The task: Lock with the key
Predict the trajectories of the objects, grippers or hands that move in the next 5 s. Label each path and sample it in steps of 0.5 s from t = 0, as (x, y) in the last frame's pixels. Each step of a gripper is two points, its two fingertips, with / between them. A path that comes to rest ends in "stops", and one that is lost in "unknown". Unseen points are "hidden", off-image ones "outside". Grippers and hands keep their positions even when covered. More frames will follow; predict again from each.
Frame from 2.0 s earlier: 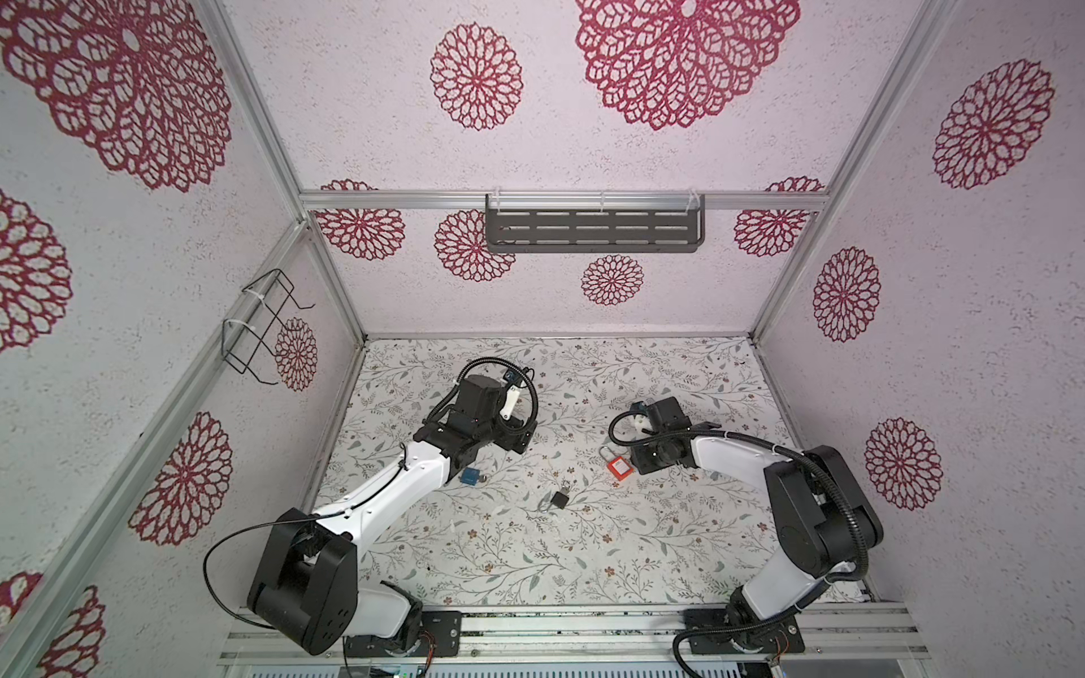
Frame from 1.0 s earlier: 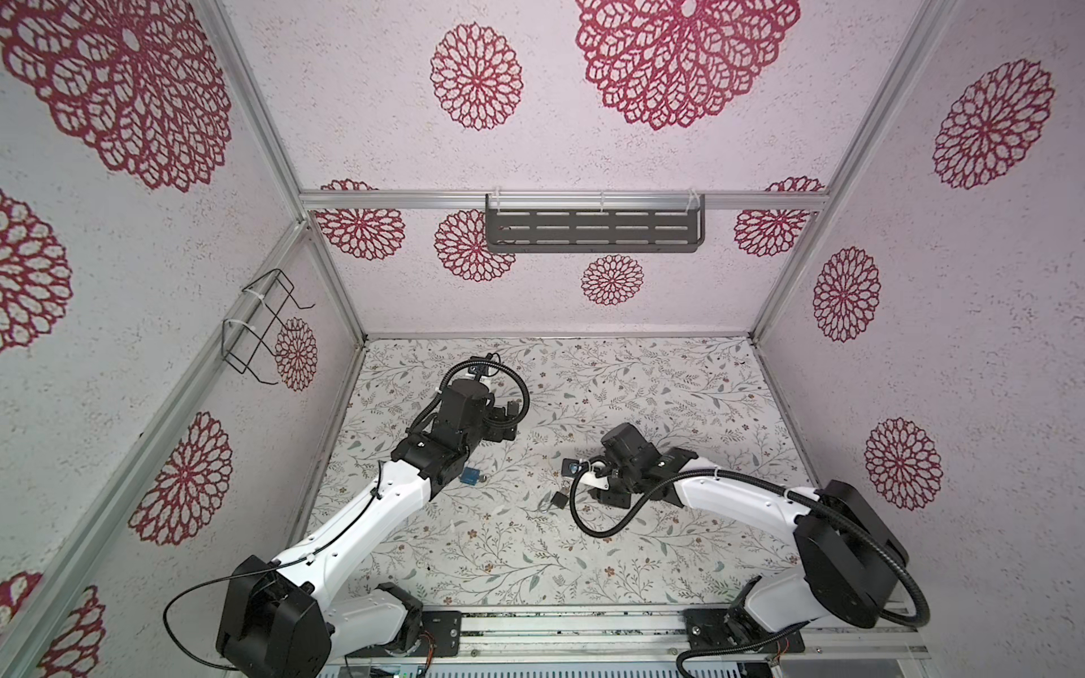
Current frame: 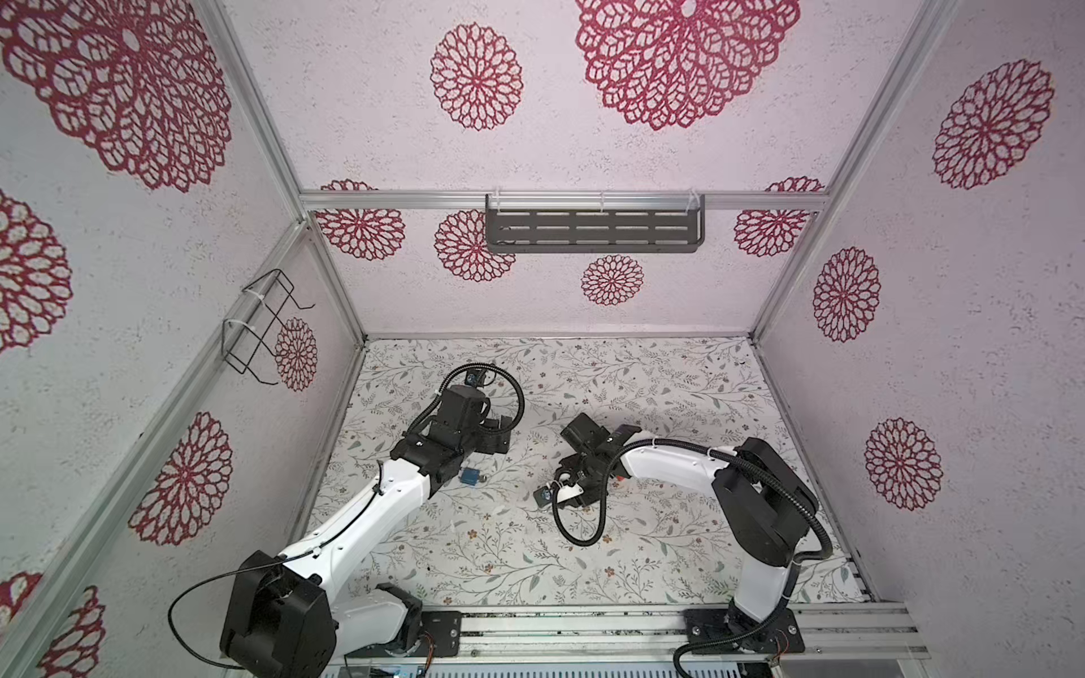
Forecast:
small black padlock: (556, 500) (556, 500) (556, 500) (556, 500) (556, 500) (556, 500) (556, 500) (556, 500) (556, 500) (562, 495) (580, 487)
robot's left gripper: (461, 417)/(505, 423) (461, 418)/(505, 425) (462, 417)/(505, 424) (464, 417)/(507, 425) (464, 420)/(507, 427) (464, 420)/(507, 427) (466, 420)/(508, 428) (466, 420)/(508, 428) (466, 420)/(509, 428) (466, 419)/(508, 430) (495, 432)/(512, 452)
robot's right gripper: (569, 503)/(560, 487) (565, 503)/(556, 485) (560, 502)/(552, 483) (560, 502)/(551, 483) (560, 507)/(552, 488) (557, 504)/(550, 486) (558, 505)/(552, 490) (559, 506)/(554, 487) (558, 502)/(555, 488) (560, 503)/(557, 490) (585, 483)/(584, 469)

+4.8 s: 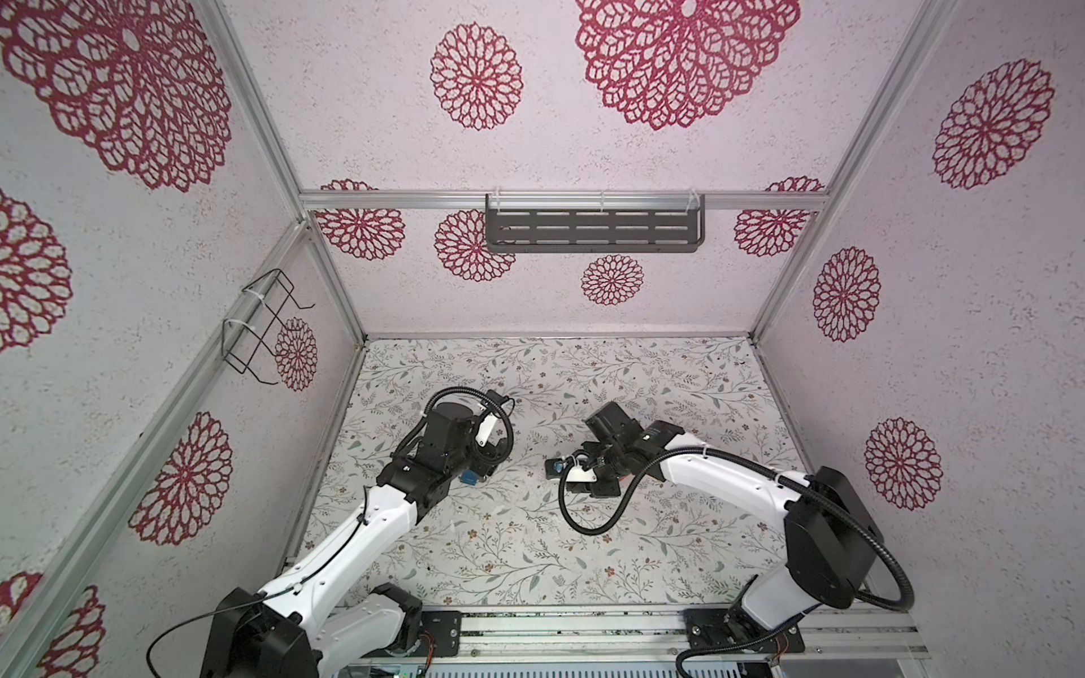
small black padlock: (575, 488) (590, 485) (593, 485) (591, 484) (587, 483) (587, 483) (587, 483) (587, 483) (589, 483) (594, 481) (598, 469)
robot's left gripper: (477, 422)/(505, 441) (529, 451)/(535, 475) (548, 461)/(547, 485) (559, 463)/(556, 481) (563, 470)/(561, 481) (567, 470)/(566, 478) (566, 474)/(565, 482) stops
robot's right gripper: (576, 489)/(574, 475) (590, 488)/(588, 473) (593, 490)/(591, 475) (592, 492)/(590, 478) (590, 491)/(588, 477) (590, 492)/(588, 478) (589, 492)/(587, 477) (588, 491)/(586, 476) (587, 488)/(585, 473) (587, 485)/(586, 470) (585, 471)/(585, 456)

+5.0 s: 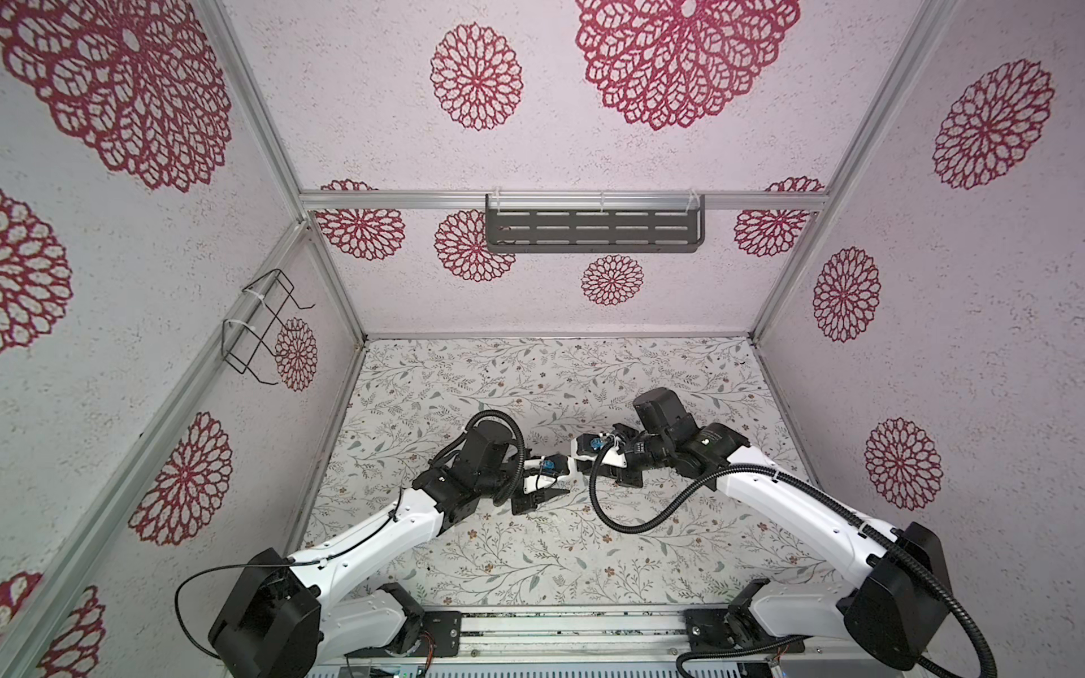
small black padlock: (598, 470) (598, 456) (590, 451) stops
robot's left gripper: (564, 473)/(566, 490) (554, 459)/(559, 476) (554, 454)/(562, 470) (563, 453)/(569, 465) (565, 451)/(570, 461) (568, 449)/(572, 456) (570, 450)/(573, 454) stops
robot's right gripper: (585, 472)/(585, 457) (589, 475)/(589, 459) (588, 468)/(588, 452) (587, 464)/(588, 449) (587, 461)/(587, 446) (586, 462)/(587, 447) (586, 461)/(587, 446) (588, 458)/(589, 443) (596, 469)/(600, 438) (598, 475)/(602, 447) (592, 472)/(594, 455)

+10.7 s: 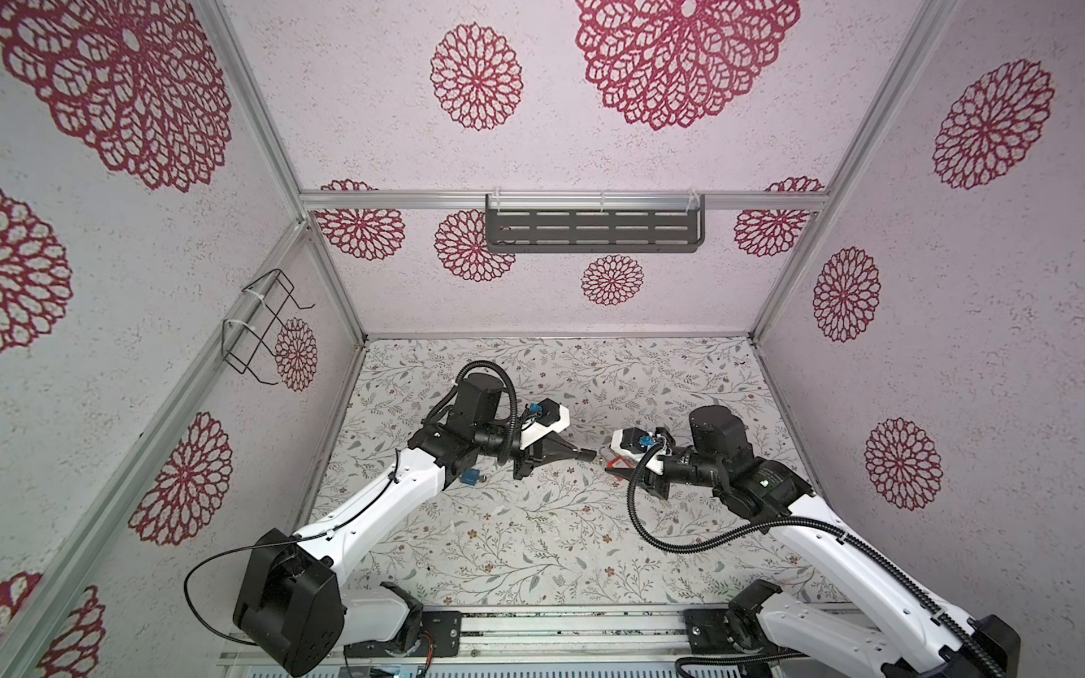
small black padlock: (583, 454) (584, 457) (587, 459) (587, 460) (587, 463) (587, 464) (585, 464) (575, 466) (566, 463) (565, 468) (567, 482)
robot's left gripper: (574, 450)/(575, 453) (575, 455)/(575, 458) (578, 456)/(578, 460) (577, 456)/(577, 459) (577, 459)/(577, 462) (577, 459)/(577, 463) (574, 460)/(574, 464) (566, 461)/(566, 464) (558, 457)/(558, 461) (560, 461)/(559, 464) (564, 474)/(564, 476)
robot's right gripper: (607, 469)/(611, 449) (605, 466)/(607, 456) (603, 464)/(604, 459) (603, 464)/(603, 463) (603, 467)/(603, 466) (604, 468)/(604, 467) (605, 470)/(605, 469) (610, 471)/(610, 470) (623, 473)/(623, 472) (632, 471)/(632, 471) (635, 471)/(635, 470)

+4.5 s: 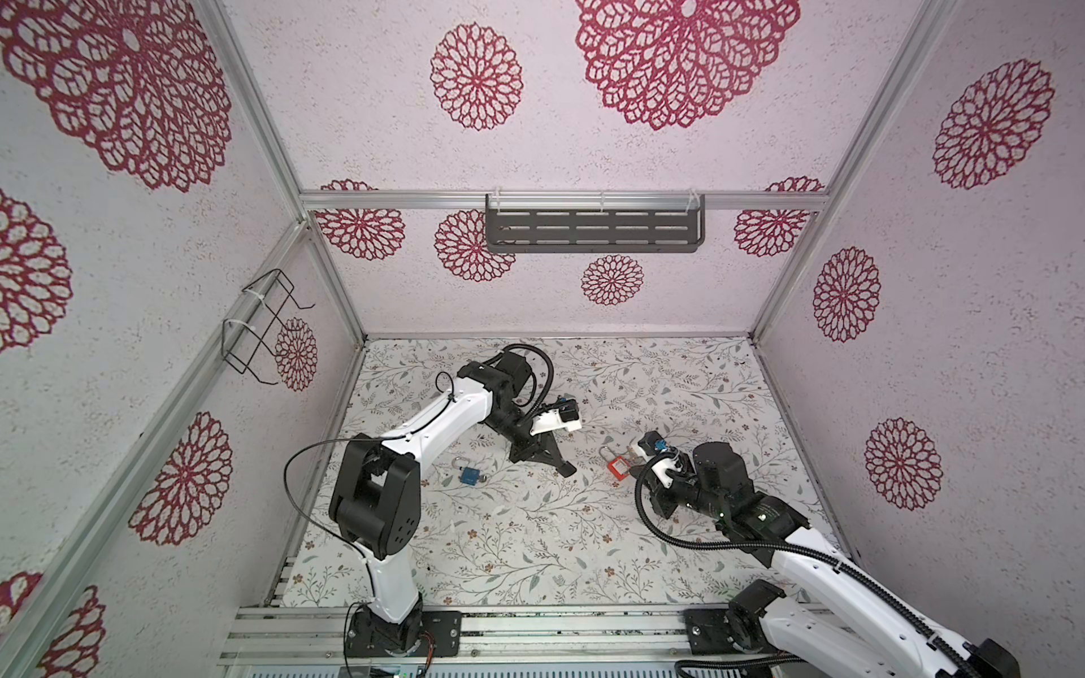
robot's left gripper: (560, 461)/(559, 464) (564, 474)/(564, 476) (567, 483)/(567, 484) (567, 479)/(567, 481) (569, 475)/(570, 477) (569, 467)/(570, 471) (566, 463)/(569, 470) (560, 449)/(565, 460) (514, 405)/(543, 432) (451, 395)/(494, 409) (446, 402)/(489, 410)
robot's right gripper: (632, 471)/(632, 471) (635, 471)/(635, 470) (634, 473)/(635, 472) (633, 477)/(634, 476) (629, 482)/(630, 482) (625, 483)/(625, 482) (621, 486)/(621, 485) (621, 491)/(621, 491) (605, 475)/(605, 475) (586, 473)/(587, 473) (588, 470)/(589, 470)

